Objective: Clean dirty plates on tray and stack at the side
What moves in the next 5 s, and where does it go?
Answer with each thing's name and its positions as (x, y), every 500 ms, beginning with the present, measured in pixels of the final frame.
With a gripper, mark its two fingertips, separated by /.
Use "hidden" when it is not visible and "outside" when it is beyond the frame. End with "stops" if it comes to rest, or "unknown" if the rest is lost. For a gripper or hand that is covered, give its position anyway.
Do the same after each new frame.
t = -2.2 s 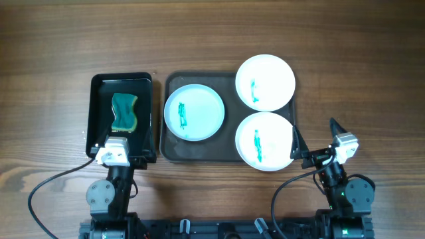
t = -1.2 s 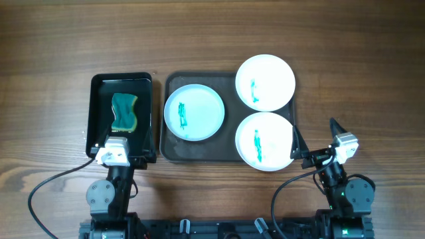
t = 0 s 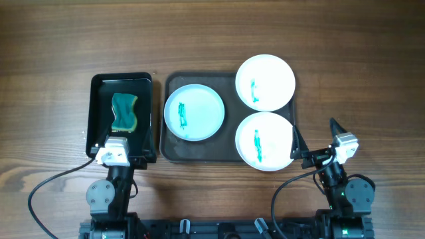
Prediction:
robot's left gripper: (111, 126)/(147, 128) (111, 126)/(147, 128) (111, 126)/(147, 128) (111, 126)/(147, 128) (111, 126)/(147, 128) (111, 126)/(147, 128) (111, 126)/(147, 128) (111, 126)/(147, 128) (111, 126)/(147, 128) (111, 126)/(147, 127) (100, 119)/(139, 119)
robot's right gripper: (295, 127)/(329, 119) (295, 127)/(329, 119) (295, 127)/(329, 119) (295, 127)/(329, 119) (295, 127)/(329, 119) (295, 127)/(329, 119) (295, 127)/(329, 119) (295, 127)/(329, 119) (295, 126)/(329, 119) (295, 126)/(328, 119) (298, 104)/(333, 98)

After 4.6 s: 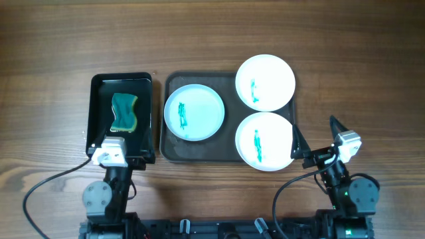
green and yellow sponge: (124, 112) (124, 112) (124, 112) (124, 112) (124, 112) (124, 112) (124, 114) (128, 100) (177, 107) (207, 116) (207, 112)
robot's left gripper: (110, 126)/(146, 127) (98, 115)/(137, 115) (112, 110)/(148, 107) (91, 119)/(125, 103) (85, 124)/(117, 107) (92, 122)/(119, 110) (121, 116)/(130, 114) (120, 96)/(120, 96) (186, 104)/(186, 104) (207, 114)/(207, 114) (185, 122)/(185, 122)
robot's right gripper: (295, 125)/(329, 117) (298, 99)/(333, 94) (289, 84)/(315, 85) (228, 98)/(242, 98) (222, 109)/(228, 109) (226, 108)/(226, 108) (226, 108)/(226, 108) (226, 109)/(226, 109) stops

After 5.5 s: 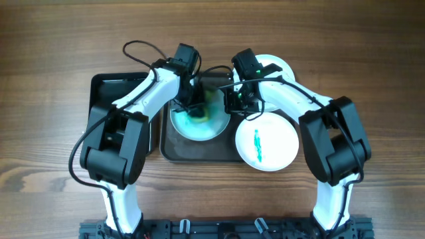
green and yellow sponge: (201, 106) (206, 109) (182, 116) (141, 114) (108, 112) (109, 112) (109, 112) (112, 117) (121, 132) stops
light blue plate: (201, 113) (199, 115) (199, 114) (205, 109) (211, 102) (218, 90) (218, 89) (217, 89) (213, 93) (252, 82) (291, 70)
robot's left gripper: (196, 107)/(196, 107) (205, 108)/(206, 108) (179, 115)/(179, 115) (133, 94)/(133, 94) (105, 109)/(105, 109) (106, 108)/(106, 108) (106, 109)/(106, 109) (108, 112)/(108, 112) (105, 132)/(132, 116) (100, 124)/(129, 106) (112, 120)/(143, 106)
robot's right gripper: (228, 112)/(228, 112) (228, 114)/(228, 114) (227, 114)/(228, 114) (228, 113)/(229, 113) (240, 96)/(240, 96) (236, 84)/(236, 84) (231, 88)/(231, 88) (251, 81)/(252, 81) (247, 84)/(247, 84) (242, 86)/(242, 86) (282, 78)/(282, 78)

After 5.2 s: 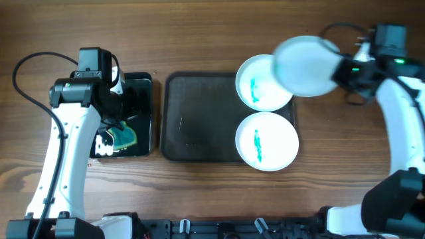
green and yellow sponge: (122, 133) (122, 133) (122, 133) (122, 133) (122, 133) (122, 133) (122, 132) (122, 134) (122, 135) (151, 115) (199, 121)
light blue plate: (307, 66) (314, 79) (322, 93) (329, 106) stops
white plate: (267, 141) (267, 141) (267, 141) (267, 141) (266, 139) (253, 126) (217, 109) (212, 112) (209, 115) (206, 119) (203, 122)
robot's left gripper: (118, 119)/(150, 107) (118, 119)/(150, 106) (117, 118)/(149, 106) (116, 118)/(149, 106) (116, 118)/(149, 106) (115, 119)/(148, 107) (93, 127)/(123, 109) (104, 133)/(123, 121) (121, 134)/(121, 134) (154, 107)/(154, 107) (192, 124)/(192, 124)
robot's right gripper: (338, 78)/(338, 78) (352, 118)/(358, 125) (314, 121)/(323, 127) (295, 140)/(303, 142) (296, 144)/(296, 144) (281, 122)/(282, 122) (241, 103)/(242, 103) (237, 112)/(237, 112) (237, 112)/(237, 112) (232, 120)/(232, 120) (231, 120)/(231, 120)

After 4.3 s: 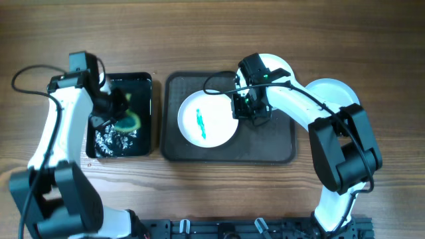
green and yellow sponge: (126, 116) (189, 115) (214, 130) (209, 126) (204, 121) (188, 111) (152, 98) (126, 96) stops
white plate: (208, 118) (203, 121) (203, 123) (202, 122) (202, 120) (202, 121) (208, 121) (225, 107) (229, 106) (264, 96) (322, 94)
robot's left gripper: (125, 116)/(125, 116) (187, 113)/(188, 113) (215, 129)/(215, 129) (183, 131)/(183, 131) (221, 113)/(221, 113) (179, 120)/(179, 120) (142, 89)/(142, 89) (123, 90)/(123, 90) stops
robot's right gripper: (236, 116)/(236, 116) (231, 120)/(231, 120) (231, 121)/(231, 121) (229, 121)/(229, 121) (231, 120)/(231, 120) (231, 122)/(231, 122) (239, 118)/(239, 118) (248, 98)/(248, 98) (246, 92)/(246, 92) (281, 87)/(282, 87) (361, 101)/(361, 102)

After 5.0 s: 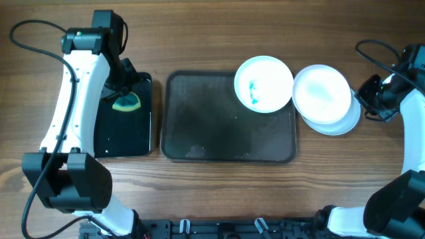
green and yellow sponge: (126, 99) (126, 99) (127, 99) (133, 98) (162, 96) (184, 105) (204, 117) (201, 118) (198, 119) (210, 113) (189, 104)
white plate: (322, 94) (330, 106) stops
white plate: (264, 84) (264, 84) (257, 88) (247, 96) (228, 118) (222, 119) (219, 115) stops
robot's left gripper: (123, 93)/(123, 93) (123, 93)/(123, 93) (123, 93)/(123, 93) (126, 93)/(126, 92) (161, 87)/(161, 87) (185, 95)/(185, 95) (205, 113)/(205, 113) (228, 124)/(229, 124) (193, 116)/(193, 116) (223, 109)/(223, 109) (185, 105)/(185, 105)
robot's right gripper: (361, 101)/(361, 102) (300, 93)/(304, 95) (286, 97)/(295, 101) (267, 108)/(267, 108) (245, 120)/(255, 120) (248, 114)/(248, 114) (246, 117)/(246, 117) (246, 117)/(246, 117) (243, 118)/(243, 118) stops

